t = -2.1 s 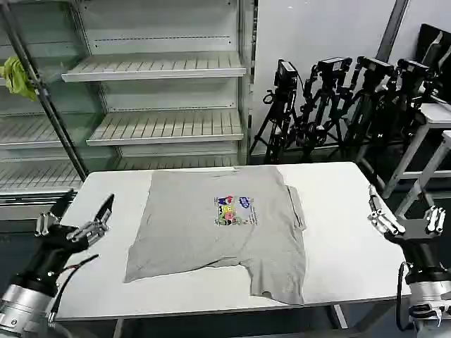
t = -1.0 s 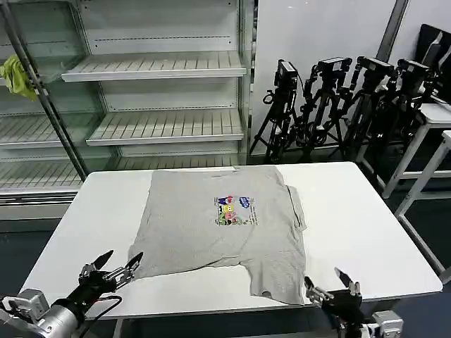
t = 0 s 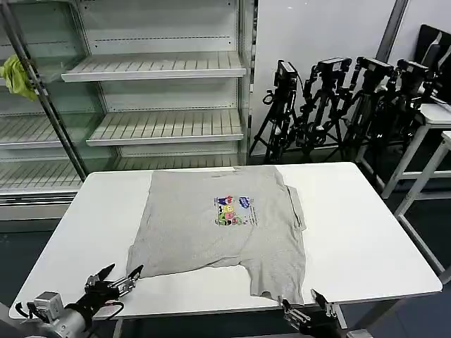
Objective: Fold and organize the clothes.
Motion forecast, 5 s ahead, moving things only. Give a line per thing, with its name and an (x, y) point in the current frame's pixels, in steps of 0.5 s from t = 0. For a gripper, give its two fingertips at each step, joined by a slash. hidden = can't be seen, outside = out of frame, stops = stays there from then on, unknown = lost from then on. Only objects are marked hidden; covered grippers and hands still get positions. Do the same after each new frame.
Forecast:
gray printed T-shirt: (223, 226) (223, 226) (223, 226) (223, 226) (223, 226) (223, 231) (221, 231) (219, 227) (220, 219) (218, 212) (216, 209)
robot's left gripper: (117, 262)/(141, 263) (122, 268)/(146, 269) (135, 270)/(138, 270) (135, 270)/(136, 270) (135, 269)/(136, 269) (131, 274)/(132, 275) (127, 278)/(129, 279) (128, 256)/(130, 256) (132, 234)/(134, 234) (136, 215)/(138, 215) (131, 210)/(153, 212)
robot's right gripper: (283, 296)/(310, 291) (282, 297)/(308, 292) (291, 295)/(297, 294) (294, 297)/(294, 297) (294, 297)/(294, 297) (301, 294)/(301, 294) (308, 281)/(308, 281) (311, 256)/(311, 256) (308, 229)/(308, 229) (293, 201)/(293, 201) (271, 201)/(293, 192)

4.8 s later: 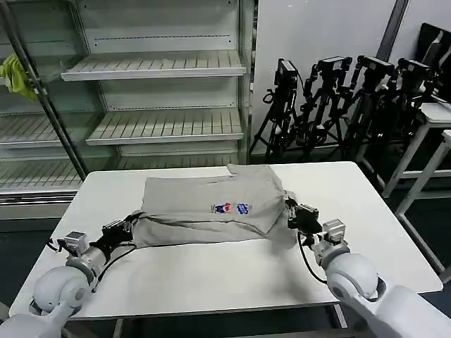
gray printed T-shirt: (216, 209) (216, 209) (217, 209) (218, 209) (218, 209) (218, 209) (218, 209) (218, 213) (219, 218) (221, 227) (219, 242)
robot's left gripper: (138, 210)/(140, 210) (130, 211)/(152, 214) (120, 217)/(142, 220) (128, 238)/(150, 240) (131, 241)/(153, 243) (137, 241)/(152, 242) (143, 245)/(144, 245) (142, 244)/(143, 244) (137, 248)/(139, 248) (135, 265)/(136, 265) (128, 288)/(129, 288)
robot's right gripper: (284, 196)/(284, 196) (275, 200)/(297, 192) (293, 199)/(315, 191) (290, 228)/(314, 220) (284, 236)/(308, 230) (284, 238)/(301, 234) (291, 238)/(295, 237) (293, 238)/(293, 238) (298, 241)/(298, 241) (306, 258)/(306, 258) (314, 265)/(314, 265)

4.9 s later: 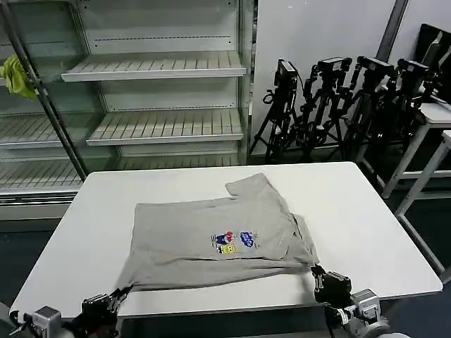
gray printed T-shirt: (219, 239) (218, 250) stops
robot's left gripper: (129, 284)/(131, 284) (124, 294)/(125, 295) (112, 294)/(138, 302) (103, 289)/(130, 297) (99, 248)/(127, 254) (110, 212)/(133, 214) (126, 202)/(146, 204) (130, 204)/(150, 206) (135, 210)/(152, 212) (143, 212)/(148, 212) (145, 212)/(146, 212)
robot's right gripper: (312, 263)/(312, 263) (317, 273)/(317, 273) (306, 284)/(333, 271) (309, 274)/(335, 262) (315, 232)/(343, 225) (304, 191)/(327, 188) (270, 171)/(290, 168) (252, 177)/(271, 174) (248, 182)/(267, 179) (257, 185)/(260, 184) (257, 185)/(257, 185)

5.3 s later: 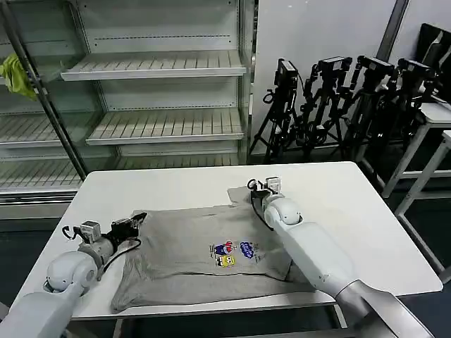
gray printed T-shirt: (218, 252) (218, 252) (218, 252) (218, 252) (218, 252) (218, 252) (218, 249) (218, 249) (218, 254) (218, 259) (219, 263)
robot's left gripper: (135, 209)/(154, 212) (131, 208)/(151, 212) (128, 209)/(148, 213) (138, 211)/(142, 212) (140, 211)/(141, 212) (140, 210)/(141, 210) (139, 202)/(140, 203) (134, 204)/(135, 205) (131, 217)/(133, 217) (130, 226)/(132, 227) (127, 231)/(128, 232)
robot's right gripper: (257, 185)/(257, 185) (257, 186)/(257, 186) (257, 187)/(257, 187) (257, 187)/(257, 187) (257, 188)/(257, 188) (260, 185)/(260, 185) (267, 171)/(267, 171) (280, 177)/(280, 177) (290, 185)/(290, 185) (288, 201)/(288, 201) (290, 211)/(290, 211)

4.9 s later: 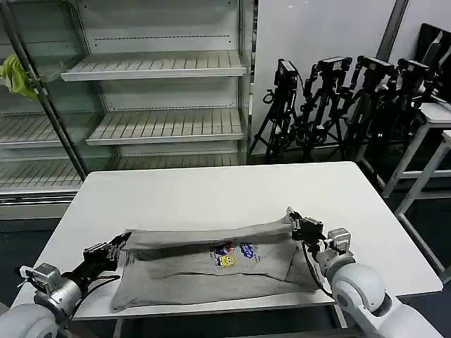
gray printed T-shirt: (218, 262) (219, 267) (220, 268) (221, 269) (221, 269) (221, 269) (221, 269) (220, 268) (214, 268) (183, 265) (151, 265)
robot's left gripper: (128, 230)/(129, 231) (128, 243)/(129, 243) (118, 251)/(141, 258) (108, 251)/(133, 259) (98, 250)/(125, 253) (112, 263)/(136, 261) (133, 271)/(142, 270) (142, 275)/(143, 274) (132, 268)/(133, 268) (93, 260)/(94, 260) (51, 247)/(52, 247)
robot's right gripper: (289, 209)/(289, 209) (293, 219)/(293, 219) (284, 232)/(307, 223) (292, 229)/(316, 220) (316, 189)/(345, 182) (324, 180)/(355, 174) (325, 181)/(357, 176) (325, 182)/(357, 178) (321, 181)/(353, 177) (311, 179)/(342, 174) (305, 176)/(336, 170)

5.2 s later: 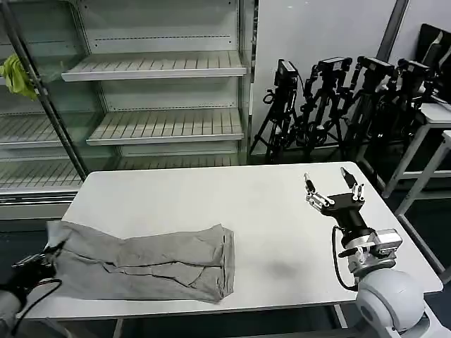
gray printed T-shirt: (139, 265) (167, 264) (177, 264) (187, 265) (192, 265) (192, 265) (192, 265) (193, 265) (194, 265) (196, 265) (156, 258)
robot's left gripper: (59, 240)/(61, 240) (128, 230)/(129, 230) (182, 231)/(183, 231) (195, 236)/(217, 240) (198, 232)/(221, 237) (163, 238)/(186, 240) (144, 250)/(167, 249) (150, 256)/(158, 255) (157, 257)/(158, 257) (159, 254)/(160, 254) (122, 243)/(123, 243)
robot's right gripper: (309, 173)/(339, 167) (325, 171)/(356, 165) (338, 171)/(371, 165) (337, 173)/(370, 167) (335, 175)/(368, 169) (333, 170)/(365, 163) (331, 167)/(365, 160) (329, 166)/(363, 159) (330, 167)/(364, 160) (330, 166)/(365, 159) (326, 164)/(360, 157)

